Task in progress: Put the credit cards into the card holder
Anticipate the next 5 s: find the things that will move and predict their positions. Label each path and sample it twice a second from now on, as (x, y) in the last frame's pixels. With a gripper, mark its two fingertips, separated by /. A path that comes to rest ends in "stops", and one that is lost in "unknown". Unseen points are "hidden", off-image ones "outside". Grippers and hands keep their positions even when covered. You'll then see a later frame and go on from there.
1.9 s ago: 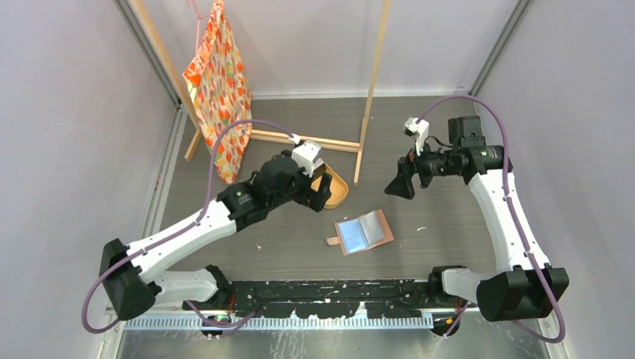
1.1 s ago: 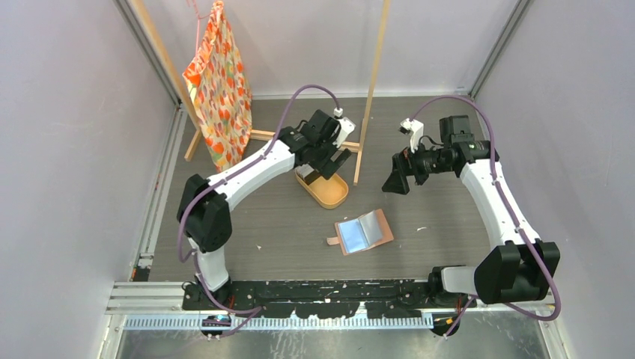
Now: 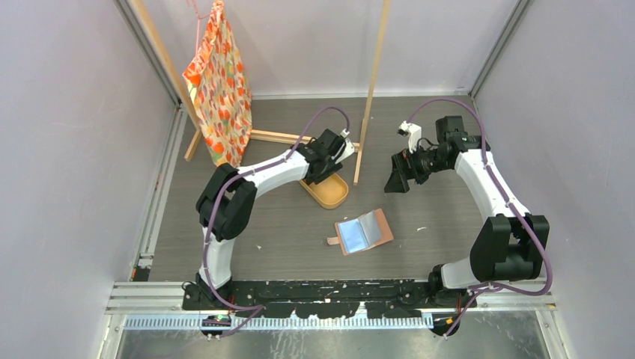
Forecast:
robot's left gripper: (305, 158)/(315, 174) (306, 161)/(315, 175) (305, 160)/(313, 170) (302, 154)/(316, 173) (299, 153)/(314, 173) (300, 156)/(313, 171) (304, 157)/(310, 164) (307, 160)/(309, 162) (300, 152)/(316, 174) (297, 154)/(311, 174) (298, 153)/(310, 168)

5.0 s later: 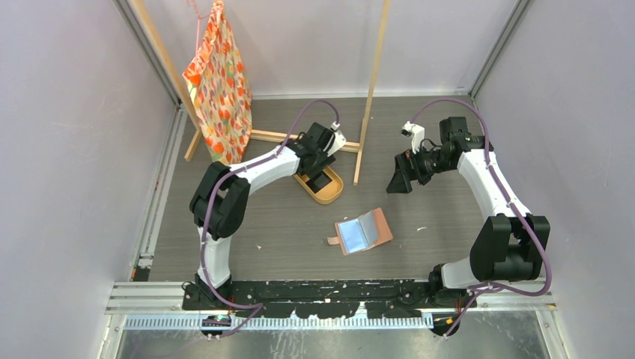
black credit card: hidden hidden hidden (319, 165) (345, 167) (359, 168) (360, 168) (359, 170) (360, 171) (361, 174) (367, 195)
robot's left gripper: (298, 153)/(310, 168) (305, 159)/(307, 162) (308, 161)/(309, 162) (315, 159)/(315, 160) (344, 180)/(344, 180) (359, 170)/(359, 170) (362, 172)/(362, 173) (361, 174)/(361, 174) (362, 175)/(362, 175) (361, 176)/(362, 176) (331, 184)/(339, 186)
robot's right gripper: (388, 190)/(403, 179) (388, 190)/(403, 180) (388, 190)/(402, 180) (386, 190)/(399, 180) (375, 188)/(383, 180) (361, 184)/(366, 181) (362, 173)/(363, 174) (365, 170)/(366, 171) (365, 170)/(366, 170) (366, 173)/(366, 173) (371, 193)/(371, 193)

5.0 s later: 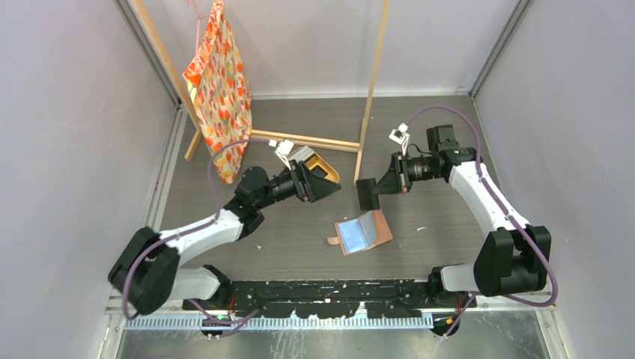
black credit card: (367, 193) (361, 220) (371, 227) (374, 228) (375, 226) (376, 224) (376, 221) (374, 218) (377, 211) stops
brown card holder with clear sleeves: (363, 232) (363, 232) (363, 232) (364, 233) (365, 233) (366, 233) (367, 232) (372, 228) (371, 222) (371, 217) (372, 213)
robot's left gripper: (331, 183)/(340, 185) (344, 221)/(351, 221) (334, 225)/(349, 224) (331, 231)/(346, 229) (338, 233)/(348, 230) (347, 232)/(350, 230) (348, 231)/(350, 231) (354, 223)/(356, 223) (353, 219)/(354, 220) (353, 215)/(354, 215) (353, 212)/(354, 212)
robot's right gripper: (372, 192)/(372, 192) (364, 217)/(364, 217) (373, 224)/(373, 224) (377, 225)/(377, 225) (375, 224)/(375, 224) (375, 224)/(375, 224) (379, 215)/(379, 215) (376, 214)/(376, 214) (381, 207)/(381, 207) stops

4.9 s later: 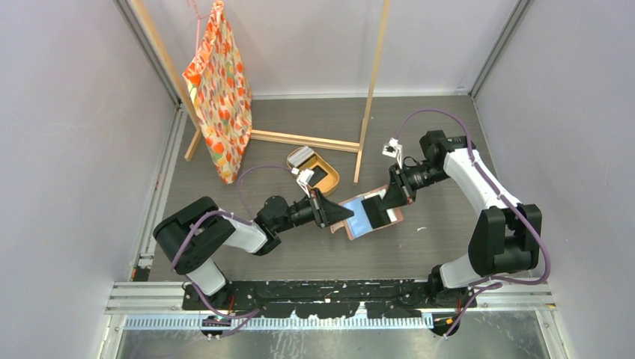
black credit card: (375, 211) (379, 213) (379, 210) (378, 207) (377, 206) (375, 206) (373, 206) (372, 208) (372, 211) (370, 217) (365, 223)
brown card holder with clear sleeves: (371, 212) (375, 215) (377, 211) (379, 207) (380, 205) (382, 204) (383, 205) (383, 206) (382, 208) (381, 214) (376, 221)
robot's left gripper: (353, 212)/(354, 212) (358, 213)/(358, 213) (360, 212)/(360, 212) (361, 206)/(362, 207) (363, 203)/(363, 204) (364, 201)/(364, 202) (365, 202)/(366, 203) (366, 203)/(367, 204) (367, 205)/(367, 206) (364, 211)/(364, 212) (363, 214)/(364, 214)

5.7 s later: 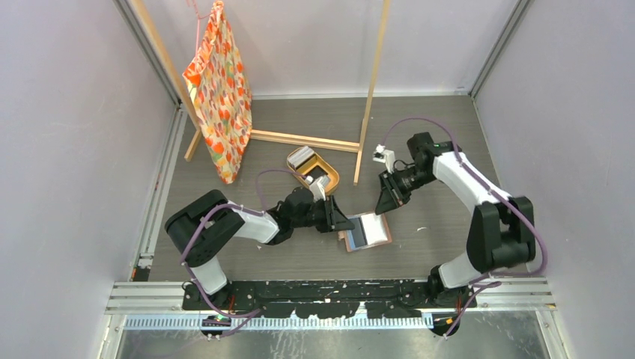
robot's left gripper: (351, 227)/(354, 226) (328, 213)/(340, 214) (308, 218)/(323, 218) (336, 233)/(342, 233) (339, 235)/(346, 234) (345, 230)/(352, 229) stops
robot's right gripper: (376, 213)/(377, 212) (371, 223)/(372, 222) (371, 230)/(371, 230) (369, 236)/(369, 235) stops

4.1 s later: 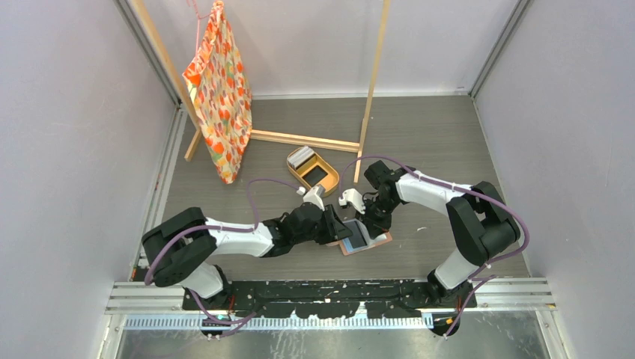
black credit card: (354, 234) (354, 234) (355, 234) (359, 233) (362, 231) (365, 230) (369, 229) (371, 228) stops
robot's left gripper: (344, 234)/(351, 232) (345, 233)/(352, 231) (345, 236)/(353, 234) (349, 235)/(356, 233) (355, 231)/(362, 230) (361, 226)/(369, 224) (362, 227)/(372, 226) (369, 220)/(380, 219) (358, 211)/(369, 212) (308, 189)/(329, 192) (294, 152)/(319, 164)
robot's right gripper: (371, 237)/(371, 237) (371, 237)/(371, 237) (371, 237)/(371, 237) (371, 236)/(371, 235) (370, 233)/(370, 232) (368, 232)/(368, 231) (372, 221)/(372, 220) (378, 214)/(379, 213) (377, 217)/(378, 217) (380, 220)/(381, 220) (382, 195)/(386, 188)

